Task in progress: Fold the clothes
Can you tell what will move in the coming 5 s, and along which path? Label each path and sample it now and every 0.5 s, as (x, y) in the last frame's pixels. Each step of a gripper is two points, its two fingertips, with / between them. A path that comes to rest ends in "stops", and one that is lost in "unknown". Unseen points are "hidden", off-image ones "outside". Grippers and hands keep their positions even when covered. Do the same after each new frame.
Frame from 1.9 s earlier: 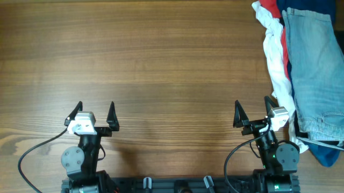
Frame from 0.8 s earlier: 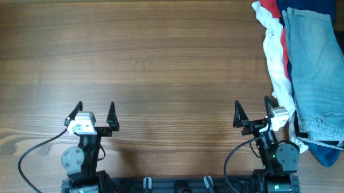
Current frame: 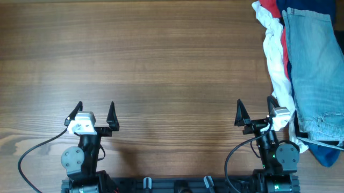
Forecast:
light blue denim shorts: (317, 78) (317, 78) (317, 78) (317, 78) (317, 78) (317, 78) (275, 77) (205, 75) (177, 74) (177, 74) (172, 74)
robot's left gripper: (82, 102)/(111, 103) (82, 102)/(111, 103) (81, 96)/(111, 97) (80, 63)/(108, 59) (96, 68)/(119, 61) (96, 68)/(119, 61) (98, 64)/(116, 58) (85, 63)/(106, 56) (85, 71)/(107, 64) (156, 93)/(176, 96) (163, 100)/(164, 100)
robot's right gripper: (240, 100)/(268, 97) (241, 100)/(268, 97) (241, 86)/(271, 79) (234, 29)/(261, 26) (283, 52)/(303, 55) (292, 55)/(306, 58) (295, 37)/(296, 37) (162, 59)/(163, 58) (211, 63)/(226, 62) (211, 74)/(224, 73) (210, 72)/(224, 72)

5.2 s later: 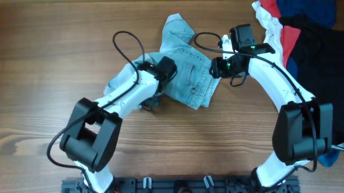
light blue denim shorts: (170, 75) (163, 68) (160, 74) (156, 80) (153, 85) (153, 82) (147, 66) (153, 83) (168, 81) (173, 65) (171, 65)
robot's left gripper: (137, 100)/(137, 100) (94, 83)/(94, 83) (76, 83)/(76, 83) (47, 85)/(72, 72) (87, 67)/(112, 65) (99, 68)/(105, 68) (62, 30)/(62, 30) (9, 63)/(10, 63) (73, 17)/(73, 16) (85, 21)/(95, 17) (98, 57)/(120, 49)
robot's right gripper: (211, 72)/(223, 72) (198, 78)/(210, 78) (209, 63)/(210, 63) (213, 73)/(213, 73) (210, 68)/(210, 68) (208, 68)/(209, 67) (214, 38)/(214, 38) (274, 63)/(275, 62) (219, 10)/(219, 10) (202, 10)/(217, 8) (211, 18)/(236, 20)

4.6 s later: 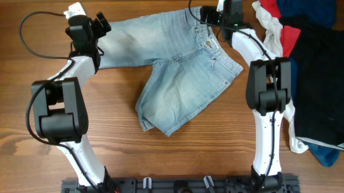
light blue denim shorts: (173, 65) (170, 64) (166, 63) (160, 64) (145, 70) (136, 73) (134, 73) (147, 70) (164, 65) stops
robot's left gripper: (78, 22)/(101, 13) (114, 80)/(136, 73) (136, 121)/(145, 119) (109, 94)/(109, 94) (100, 82)/(100, 82) (56, 80)/(85, 72) (64, 80)/(88, 66) (65, 79)/(89, 66) (70, 74)/(95, 63) (79, 84)/(103, 70) (105, 132)/(112, 109)
robot's right gripper: (201, 10)/(223, 10) (212, 30)/(236, 31) (211, 32)/(236, 33) (211, 35)/(236, 35) (211, 36)/(236, 35) (209, 39)/(233, 38) (177, 66)/(188, 64) (182, 64)/(185, 63) (214, 55)/(229, 58) (227, 61)/(252, 71) (231, 85)/(250, 104)

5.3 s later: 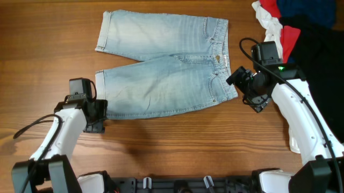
light blue denim shorts: (164, 65) (164, 64) (164, 64) (167, 68) (173, 73) (178, 76) (187, 72) (189, 70) stops
robot's left gripper: (102, 127)/(104, 109) (103, 107)/(103, 106) (103, 107)/(103, 107) (102, 107)/(102, 107) (89, 119)/(89, 118) (96, 71)/(96, 70) (116, 36)/(116, 35) (110, 47)/(125, 30) (113, 69)/(133, 57) (107, 76)/(127, 63) (107, 79)/(127, 66)
robot's right gripper: (230, 84)/(249, 103) (231, 85)/(249, 103) (222, 89)/(236, 104) (226, 96)/(227, 96) (247, 116)/(247, 117) (242, 98)/(242, 98) (248, 83)/(249, 83) (242, 55)/(262, 68) (201, 55)/(219, 52) (184, 69)/(184, 69) (203, 33)/(203, 33)

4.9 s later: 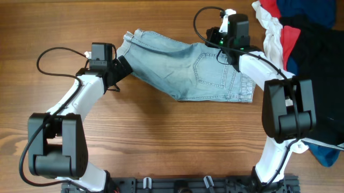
light blue denim shorts: (190, 69) (190, 68) (190, 68) (190, 68) (186, 69) (163, 75) (157, 81) (155, 84) (155, 82) (156, 79) (156, 76)
robot's left gripper: (107, 79)/(127, 66) (102, 81)/(121, 66) (101, 83)/(120, 68) (102, 64)/(122, 52) (127, 63)/(133, 61) (103, 84)/(103, 84) (93, 107)/(106, 96) (80, 79)/(95, 72) (95, 67)/(95, 67) (97, 65)/(98, 65) (94, 67)/(94, 67)
robot's right gripper: (206, 32)/(207, 32) (162, 50)/(162, 50) (162, 49)/(162, 49) (179, 34)/(200, 33) (198, 22)/(219, 20) (197, 25)/(217, 25) (192, 33)/(217, 34) (196, 32)/(221, 33) (198, 35)/(219, 36) (213, 49)/(234, 52) (216, 69)/(234, 72)

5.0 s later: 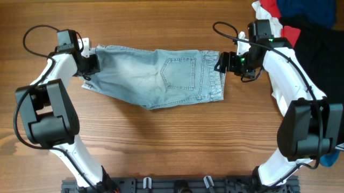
light blue denim shorts: (156, 76) (156, 76) (162, 76) (177, 75) (175, 69) (155, 71) (138, 74) (130, 78) stops
robot's left gripper: (94, 67)/(94, 67) (95, 66)/(95, 66) (95, 65)/(95, 65) (113, 69)/(113, 69) (135, 71)/(135, 71) (119, 76)/(134, 70) (75, 64)/(96, 47) (73, 70)/(94, 52) (84, 77)/(107, 65) (127, 82)/(139, 86) (139, 91)/(152, 99)
robot's right gripper: (216, 69)/(234, 72) (214, 78)/(231, 82) (211, 82)/(215, 83) (237, 73)/(238, 74) (203, 51)/(204, 51) (162, 56)/(163, 56) (131, 66)/(132, 65) (129, 70)/(150, 64) (156, 80)/(156, 80) (181, 53)/(195, 54) (188, 49)/(204, 51)

